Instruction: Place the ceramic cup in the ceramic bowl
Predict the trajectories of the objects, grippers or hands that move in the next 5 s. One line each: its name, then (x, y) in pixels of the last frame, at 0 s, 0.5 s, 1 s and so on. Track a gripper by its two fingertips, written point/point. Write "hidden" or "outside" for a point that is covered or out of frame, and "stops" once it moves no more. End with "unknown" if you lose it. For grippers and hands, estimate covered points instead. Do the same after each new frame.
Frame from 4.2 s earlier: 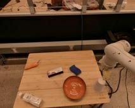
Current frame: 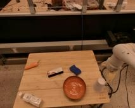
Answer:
robot's right gripper: (107, 80)/(102, 65) (106, 84)/(101, 69) (104, 89)/(100, 73) (102, 90)/(98, 74) (101, 89)/(96, 74) (101, 89)/(96, 74) (99, 87)/(96, 76) (99, 86)/(96, 76) (98, 83)/(97, 79) stops

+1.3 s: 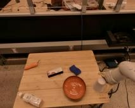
robot's right gripper: (104, 90)/(99, 74) (101, 89)/(96, 73) (100, 89)/(96, 74) (100, 89)/(96, 75) (99, 87)/(96, 76) (98, 84)/(97, 79) (99, 83)/(97, 79) (99, 83)/(98, 79) stops

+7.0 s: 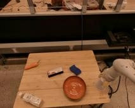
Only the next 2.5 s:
white cup: (102, 84) (100, 83) (98, 83) (97, 81) (95, 79) (94, 77)
robot's right gripper: (102, 83)/(100, 77) (100, 81)/(99, 78) (98, 79)/(98, 78) (96, 77)/(96, 76) (96, 74)/(96, 73) (95, 73)/(94, 72)

